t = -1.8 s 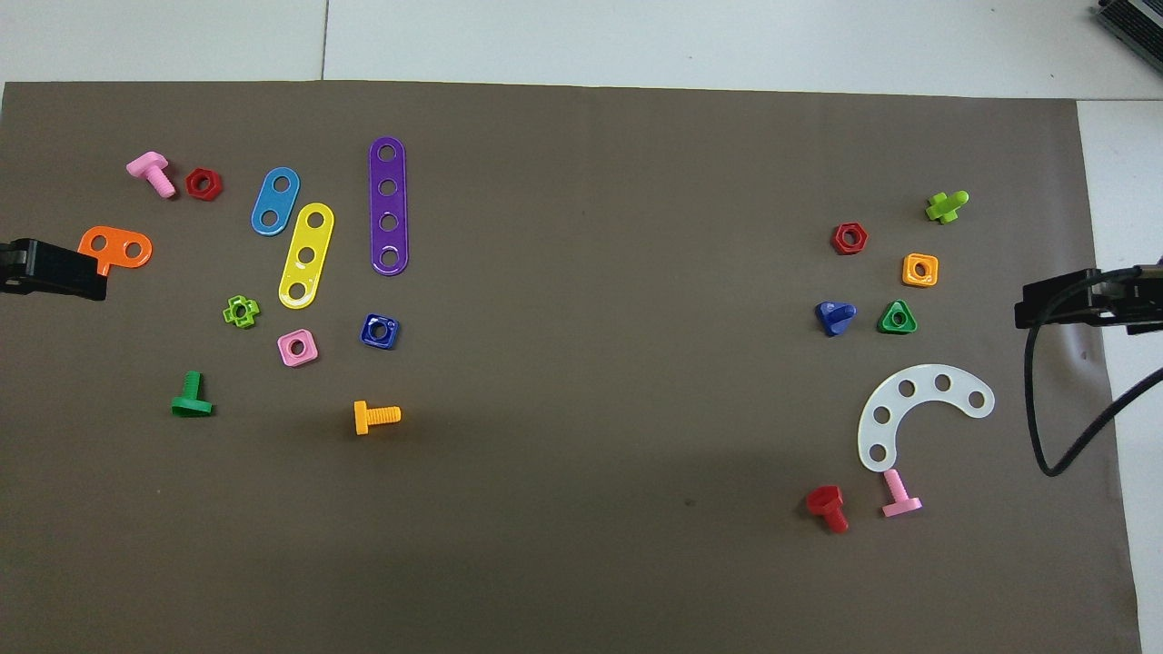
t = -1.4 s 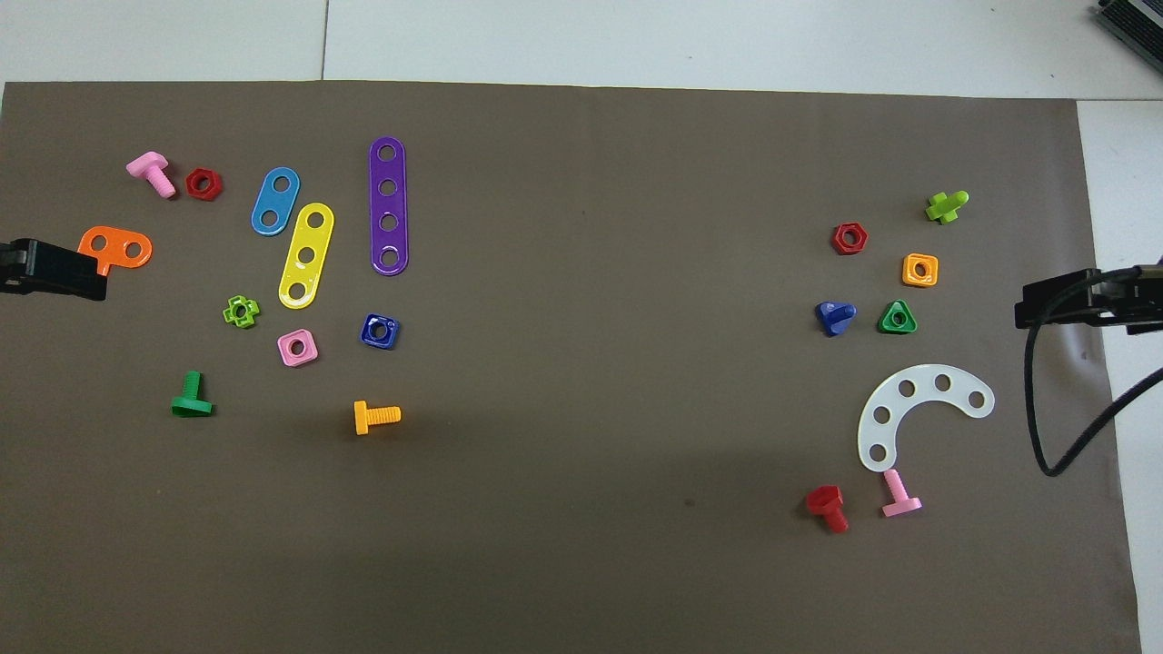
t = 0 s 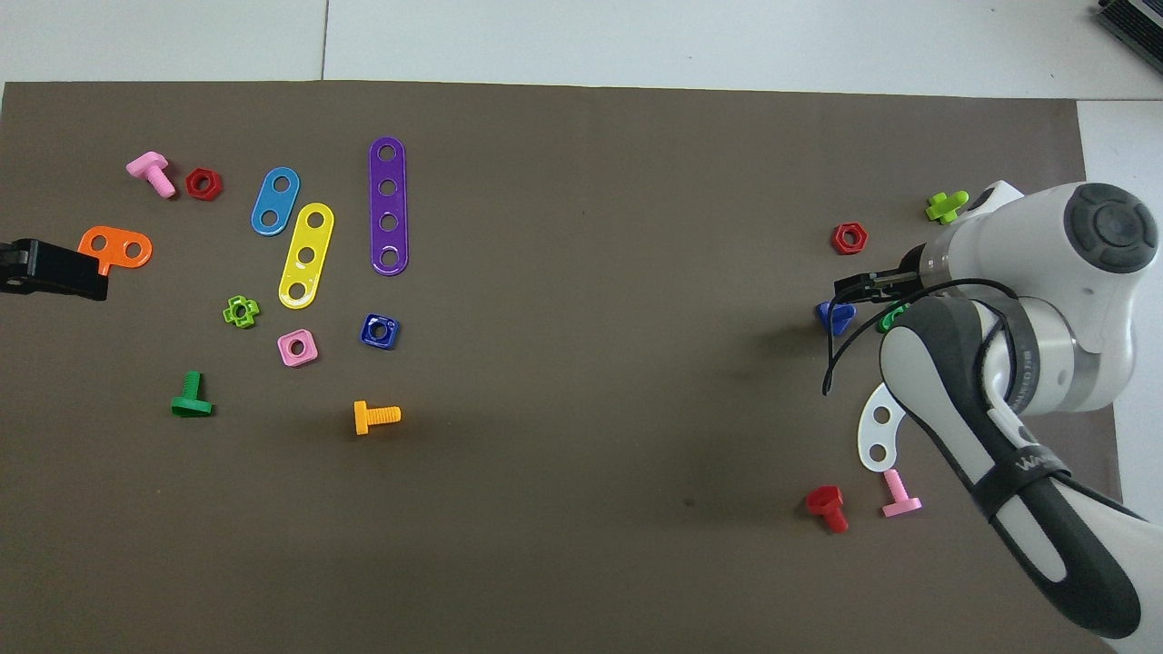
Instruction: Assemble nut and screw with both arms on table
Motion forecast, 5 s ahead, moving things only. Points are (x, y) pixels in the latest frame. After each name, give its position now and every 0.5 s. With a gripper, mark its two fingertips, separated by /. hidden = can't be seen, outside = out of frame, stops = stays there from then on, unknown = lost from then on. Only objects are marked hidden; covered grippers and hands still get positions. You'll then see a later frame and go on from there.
blue triangle-head screw: (834, 318) (834, 318) (834, 318) (834, 318) (820, 298) (713, 306) (584, 341) hidden hidden (569, 349) (569, 349)
robot's left gripper: (93, 286)/outside (133, 294)/(30, 291) (299, 313)/(214, 306) (396, 295)/(325, 282) (395, 323)/(334, 300) (402, 341)/(348, 318) (403, 345)/(353, 324) (402, 347)/(356, 327) (401, 346)/(358, 328) (397, 341)/(367, 328) (399, 339)/(370, 328)
robot's right gripper: (911, 288)/(844, 295) (886, 295)/(824, 304) (866, 303)/(825, 309) (848, 309)/(836, 311) (843, 288)/(830, 289) (716, 287)/(701, 286) (595, 327)/(581, 326) (583, 340)/(570, 339) (588, 342)/(558, 338) (673, 299)/(603, 279) (838, 261)/(757, 244)

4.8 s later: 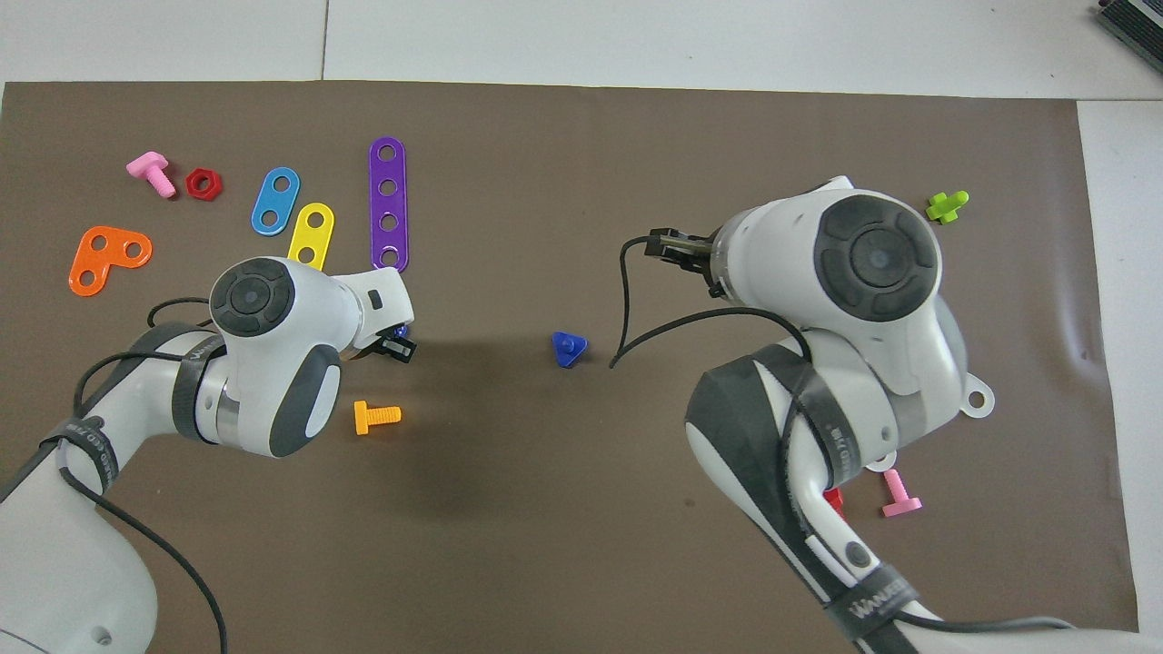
robot's left gripper: (399, 341)/(370, 329) (406, 326)/(375, 318) (448, 308)/(415, 306) (510, 314)/(475, 314) (566, 331)/(531, 329) (585, 325)/(551, 324) (586, 332)/(552, 330) (589, 340)/(556, 339) stops
robot's right gripper: (745, 272)/(671, 251) (959, 276)/(865, 262) (1136, 302)/(1027, 287) (1117, 301)/(1010, 288) (1117, 306)/(1010, 294) (1124, 305)/(1016, 295) stops

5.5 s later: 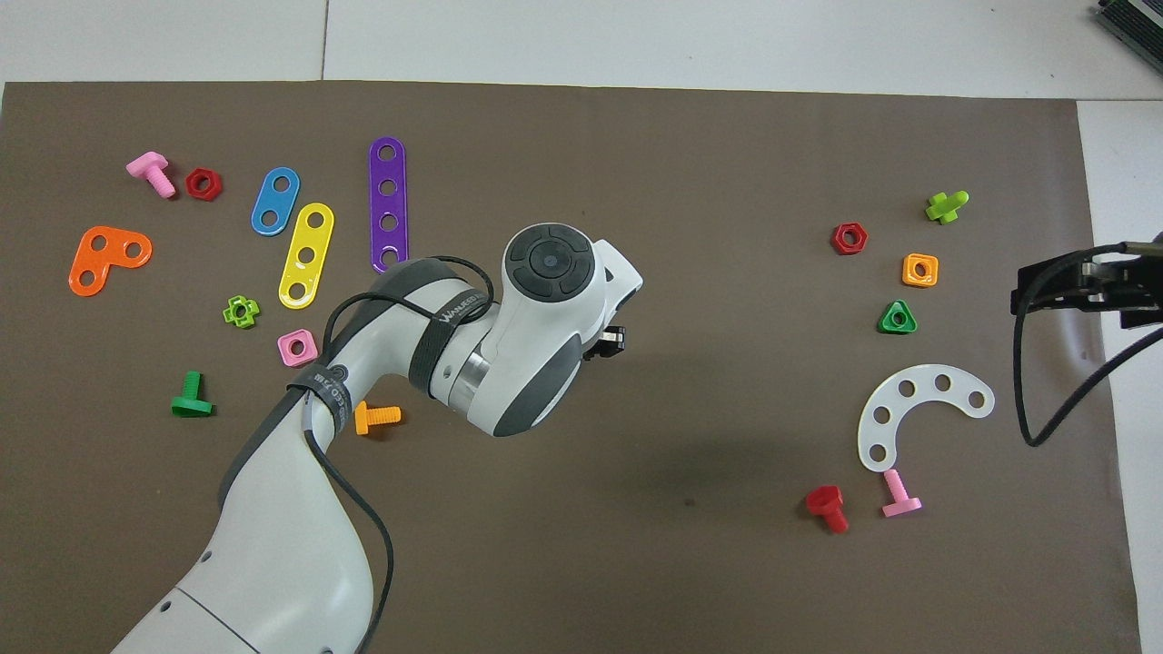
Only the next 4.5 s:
robot's left gripper: (585, 349)/(552, 348) (586, 349)/(554, 348) (594, 349)/(550, 347) (597, 341)/(550, 339) (521, 286)/(468, 289) (283, 259)/(215, 261) (181, 267)/(83, 274) (155, 295)/(50, 303) stops

